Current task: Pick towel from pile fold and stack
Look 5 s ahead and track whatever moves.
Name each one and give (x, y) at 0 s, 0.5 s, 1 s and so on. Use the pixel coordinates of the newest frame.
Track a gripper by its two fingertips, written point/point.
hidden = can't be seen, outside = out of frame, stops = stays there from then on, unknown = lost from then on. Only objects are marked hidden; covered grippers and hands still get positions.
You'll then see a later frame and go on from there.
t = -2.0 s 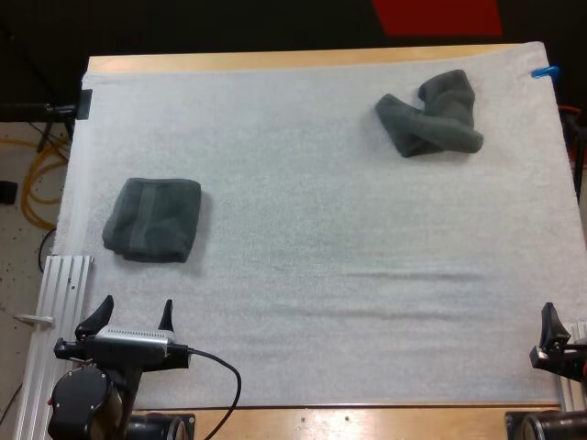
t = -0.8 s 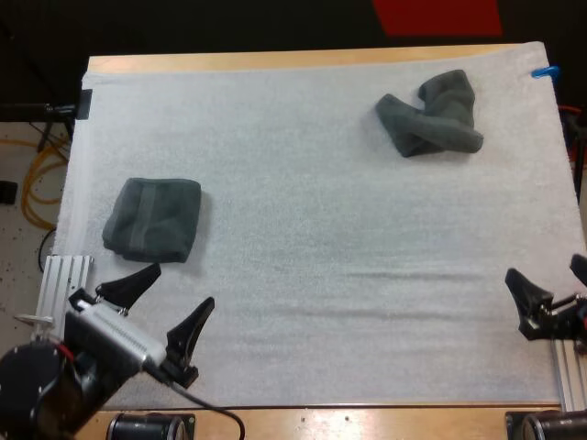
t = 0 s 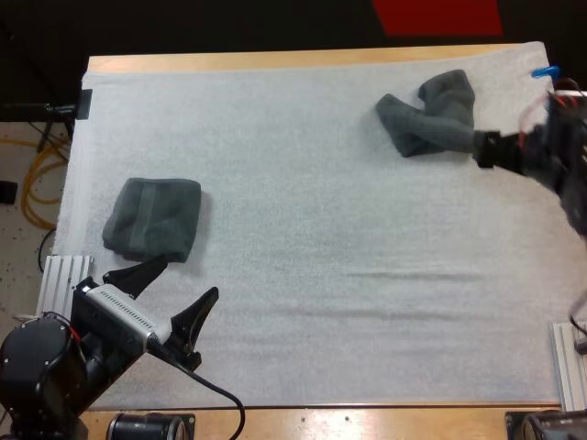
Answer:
dark green towel: (432, 117) (432, 117) (429, 117) (425, 115) (469, 114) (408, 175) (347, 236) (346, 237) (346, 238) (346, 238) (348, 242)
robot's left gripper: (167, 266)/(211, 293) (167, 267)/(211, 292) (167, 267)/(210, 292) (167, 267)/(210, 292) (167, 267)/(210, 292) (168, 268)/(211, 292) (168, 268)/(211, 293) (168, 268)/(211, 293) (168, 269)/(211, 294) (176, 299)/(217, 317) (183, 320)/(222, 332)
robot's right gripper: (483, 140)/(539, 124) (462, 127)/(509, 126) (471, 137)/(474, 137) (481, 106)/(481, 106) (514, 65)/(515, 65) (376, 204)/(377, 203) (299, 256)/(299, 256) (275, 265)/(299, 229) (344, 249)/(384, 217) (389, 280)/(428, 264) (374, 276)/(410, 272)

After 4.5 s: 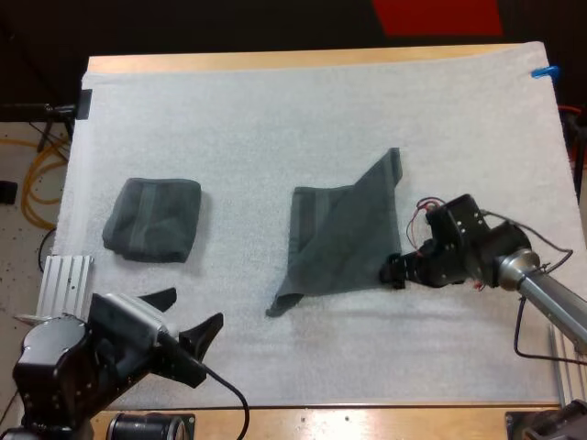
dark green towel: (346, 238) (348, 242) (350, 246) (362, 255) (372, 261) (372, 261) (372, 261) (372, 261) (372, 266) (369, 265) (367, 248)
robot's left gripper: (176, 299)/(217, 317) (183, 320)/(222, 332) (188, 322)/(225, 335) (218, 333)/(251, 346) (264, 336)/(296, 341) (284, 328)/(322, 327) (302, 337)/(337, 332) (319, 333)/(324, 333) (308, 337)/(308, 337) (302, 315)/(302, 315) (302, 260)/(303, 260)
robot's right gripper: (389, 280)/(428, 264) (374, 276)/(410, 272) (400, 280)/(401, 280) (439, 314)/(440, 313) (450, 325)/(451, 325) (450, 325)/(451, 325) (450, 325)/(451, 325) (450, 325)/(451, 325) (447, 323)/(448, 323) (437, 301)/(438, 301) (422, 266)/(423, 266)

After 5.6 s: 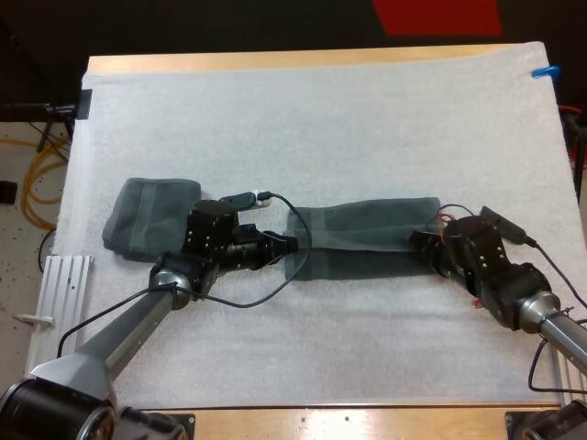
dark green towel: (369, 240) (369, 239) (369, 239) (369, 239) (369, 239) (369, 239) (369, 239) (369, 239) (396, 239) (416, 236) (411, 233)
robot's left gripper: (303, 239)/(303, 238) (297, 241)/(308, 238) (300, 218)/(317, 216) (259, 208)/(295, 220) (226, 258)/(263, 271) (232, 246)/(268, 250) (234, 244)/(270, 243) stops
robot's right gripper: (437, 239)/(438, 239) (436, 239)/(439, 239) (406, 215)/(447, 208) (420, 205)/(466, 190) (456, 241)/(507, 228) (460, 203)/(503, 201) (451, 215)/(482, 217) (418, 229)/(446, 229) (435, 238)/(436, 238) (499, 218)/(499, 217) (433, 208)/(434, 208)

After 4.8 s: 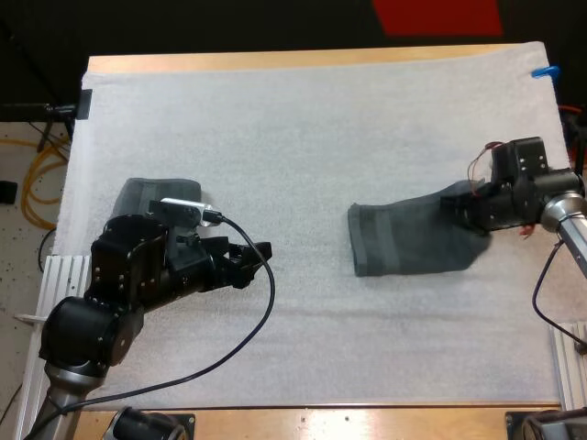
dark green towel: (421, 233) (395, 233) stops
robot's left gripper: (234, 244)/(270, 243) (234, 244)/(270, 243) (234, 245)/(270, 244) (236, 246)/(271, 244) (239, 248)/(274, 247) (241, 244)/(276, 243) (255, 234)/(289, 229) (322, 228)/(354, 217) (338, 233)/(369, 217) (348, 247)/(380, 233) (378, 254)/(411, 240)
robot's right gripper: (461, 214)/(462, 214) (399, 216)/(399, 216) (362, 211)/(391, 211) (344, 247)/(372, 242) (334, 260)/(363, 248) (392, 250)/(435, 226) (446, 277)/(496, 252) stops

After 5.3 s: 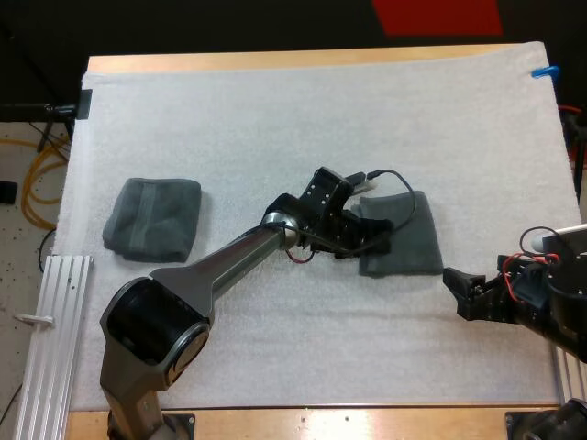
dark green towel: (398, 236) (365, 236) (195, 200) (161, 202) (160, 200) (166, 201) stops
robot's left gripper: (385, 253)/(405, 244) (355, 241)/(357, 241) (214, 189)/(216, 190) (160, 196)/(162, 196) (143, 186)/(146, 186) (126, 183)/(152, 183) (121, 180)/(148, 181) (95, 163)/(127, 161) (85, 232)/(119, 229) (103, 240)/(136, 239) (97, 243)/(132, 243)
robot's right gripper: (447, 277)/(498, 251) (447, 277)/(498, 251) (447, 277)/(498, 251) (447, 277)/(498, 251) (447, 277)/(498, 251) (447, 277)/(498, 251) (447, 277)/(498, 251) (443, 277)/(492, 251) (434, 268)/(482, 240) (425, 216)/(474, 194) (524, 224)/outside

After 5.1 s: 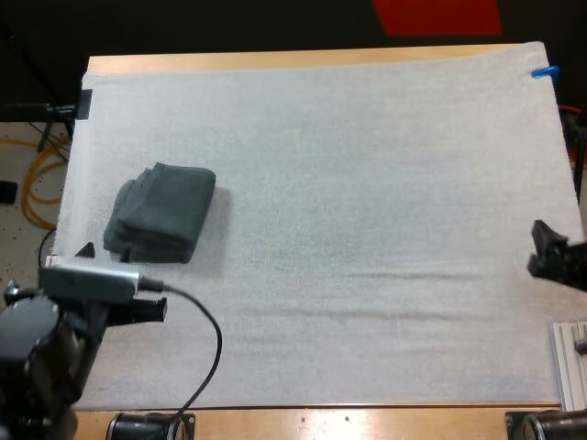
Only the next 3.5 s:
robot's left gripper: (92, 249)/(127, 250) (62, 334)/(101, 335) (83, 391)/(118, 392) (95, 342)/(129, 342) (119, 324)/(149, 324) stops
robot's right gripper: (538, 232)/outside (570, 296)/outside (566, 328)/outside (564, 301)/outside (540, 307)/outside stops

